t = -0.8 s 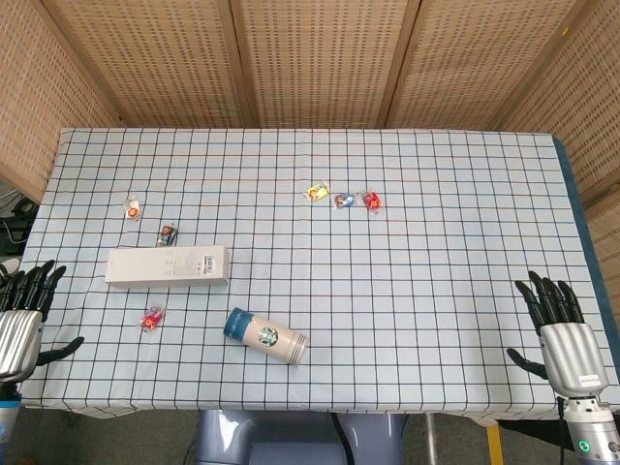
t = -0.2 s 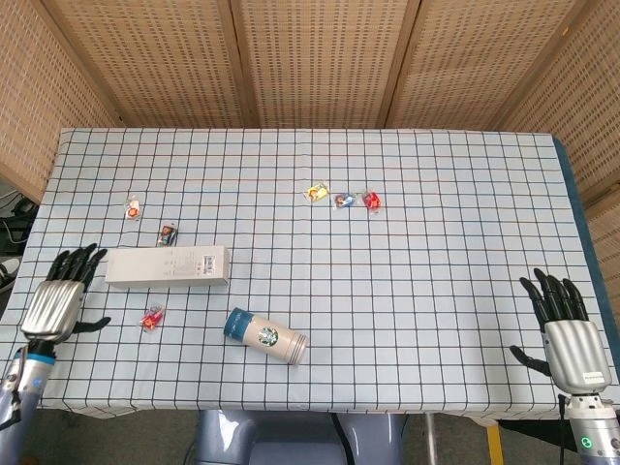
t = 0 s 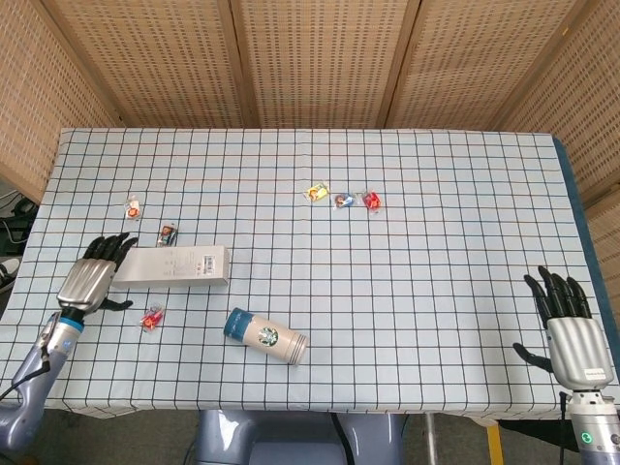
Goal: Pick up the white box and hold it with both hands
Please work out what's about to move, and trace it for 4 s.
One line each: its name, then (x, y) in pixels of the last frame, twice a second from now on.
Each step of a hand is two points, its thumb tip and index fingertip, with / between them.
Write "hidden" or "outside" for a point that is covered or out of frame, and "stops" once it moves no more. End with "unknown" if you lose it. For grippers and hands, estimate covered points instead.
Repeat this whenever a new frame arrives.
long white box: (168, 266) (168, 266) (180, 252) (254, 233) (331, 241) (363, 249) (369, 251) (370, 247) (370, 244)
left robot hand: (132, 302)/(138, 238) (148, 290)/(155, 232) (160, 278)/(160, 231) (228, 257)/(231, 211) (300, 262)/(309, 216) (330, 268)/(340, 222) (335, 272)/(344, 225) (332, 272)/(344, 212) (330, 272)/(345, 202)
right robot hand: (514, 345)/(526, 276) (518, 342)/(531, 273) (513, 340)/(523, 272) (474, 313)/(471, 239) (441, 288)/(431, 214) (421, 282)/(409, 211) (417, 280)/(407, 210) (420, 276)/(412, 216) (423, 272)/(417, 220)

